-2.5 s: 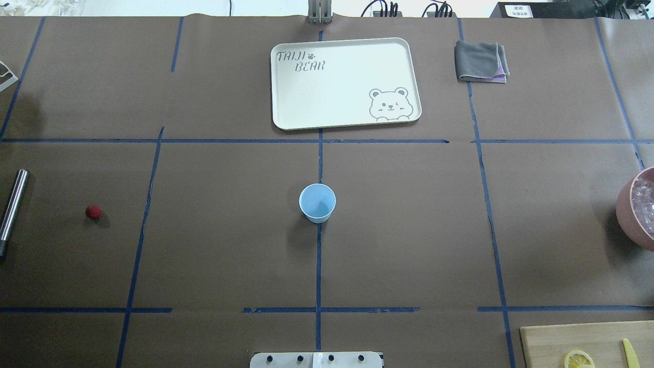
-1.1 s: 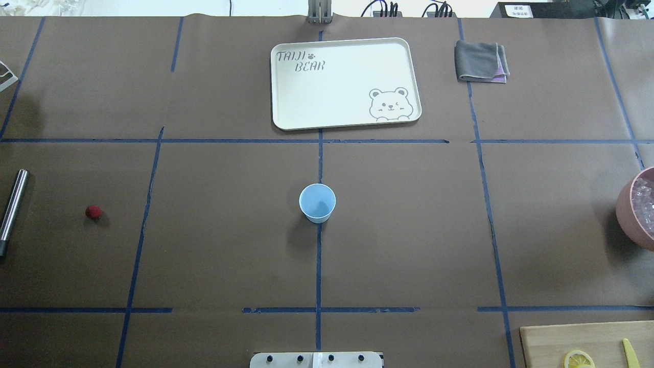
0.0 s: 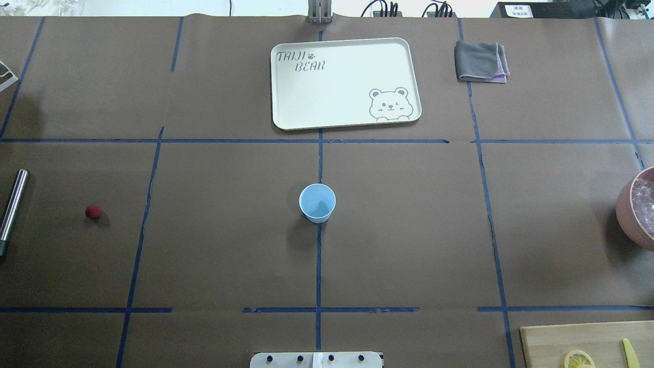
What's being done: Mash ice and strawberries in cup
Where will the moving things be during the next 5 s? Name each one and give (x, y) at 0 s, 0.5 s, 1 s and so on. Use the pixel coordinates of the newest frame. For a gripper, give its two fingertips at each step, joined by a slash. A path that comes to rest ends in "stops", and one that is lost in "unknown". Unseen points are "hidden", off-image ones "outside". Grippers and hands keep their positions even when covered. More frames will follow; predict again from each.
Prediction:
clear ice cube: hidden hidden (599, 155) (459, 163) (357, 180) (316, 190) (315, 206) stops
robot's right gripper: outside outside (566, 146)/(577, 157) (416, 165)/(427, 174) (327, 180)/(340, 189) (305, 188)/(317, 196) (302, 190)/(320, 202) (328, 166)/(350, 181) (459, 148)/(484, 160) (590, 183)/(619, 186) outside

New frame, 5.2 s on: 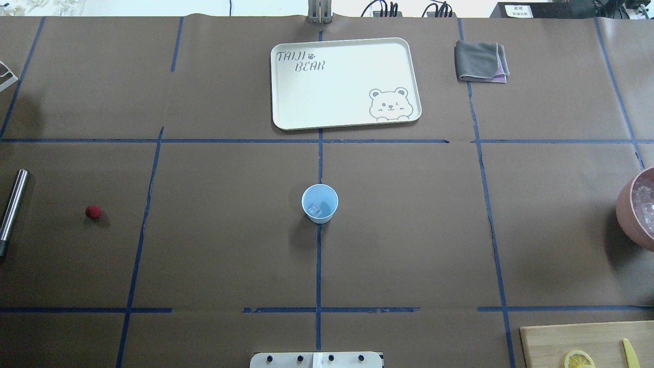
clear ice cube: hidden hidden hidden hidden hidden hidden hidden (574, 171) (424, 165) (369, 177) (333, 193)
robot's right gripper: outside outside outside outside outside outside outside (575, 174)/(583, 177) (396, 163)/(405, 168) (314, 183)/(323, 189) (313, 198)/(322, 202)

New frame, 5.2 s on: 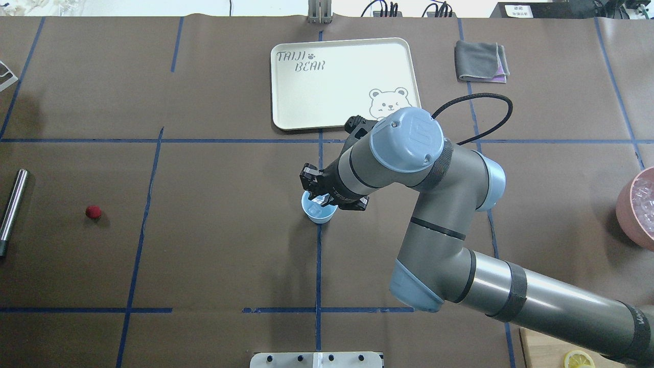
robot's right gripper: (311, 197)/(324, 204) (322, 177)/(348, 192) (463, 131)/(491, 149) (625, 169)/outside outside outside (649, 201)/outside (647, 205)/outside outside outside (599, 167)/(608, 170)

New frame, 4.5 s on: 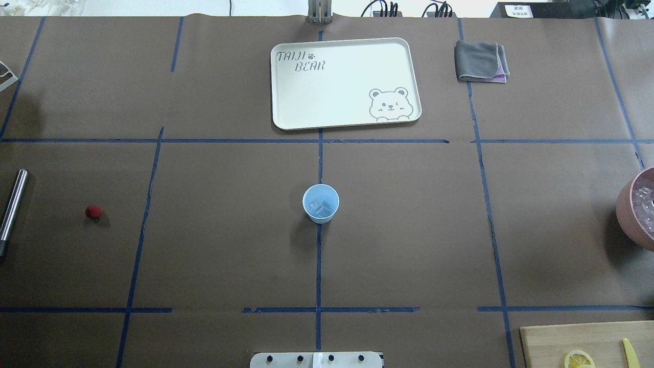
clear ice cube: hidden (617, 181) (447, 170) (339, 180) (320, 193) (316, 211) stops
robot's left gripper: outside outside outside outside outside outside outside (24, 184)/(63, 181) (68, 205)/(106, 203) (79, 215)/(115, 215) (82, 216)/(113, 215)
robot's right gripper: outside (599, 167)/(607, 170) (441, 160)/(449, 166) (333, 180)/(341, 185) (315, 190)/(324, 196) (310, 184)/(338, 203) (377, 126)/(412, 155) (519, 98)/(556, 121) (574, 96)/(612, 116) stops

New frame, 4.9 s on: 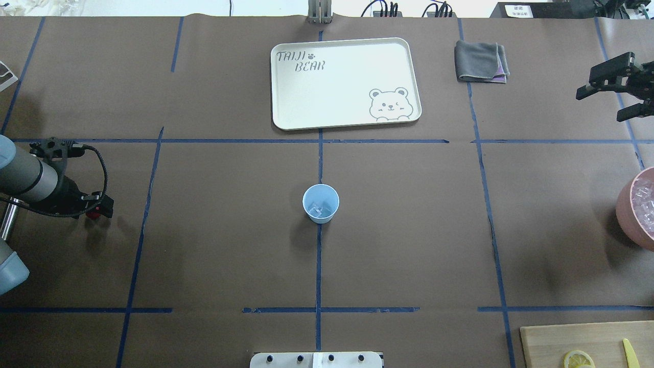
red strawberry: (94, 213) (94, 212) (100, 210) (200, 204) (297, 196) (316, 190) (324, 202) stops
robot's left gripper: (82, 216)/(114, 215) (86, 212)/(109, 212) (109, 203)/(121, 203) (194, 182)/(206, 179) (294, 197)/(306, 193) (312, 191)/(325, 187) (301, 192)/(332, 182) (232, 176)/(262, 171) (85, 171)/(120, 179) (8, 171)/(41, 178) (11, 180)/(41, 183)
robot's right gripper: (578, 97)/(616, 117) (579, 98)/(617, 118) (581, 100)/(620, 119) (604, 104)/(643, 121) (619, 104)/outside stops

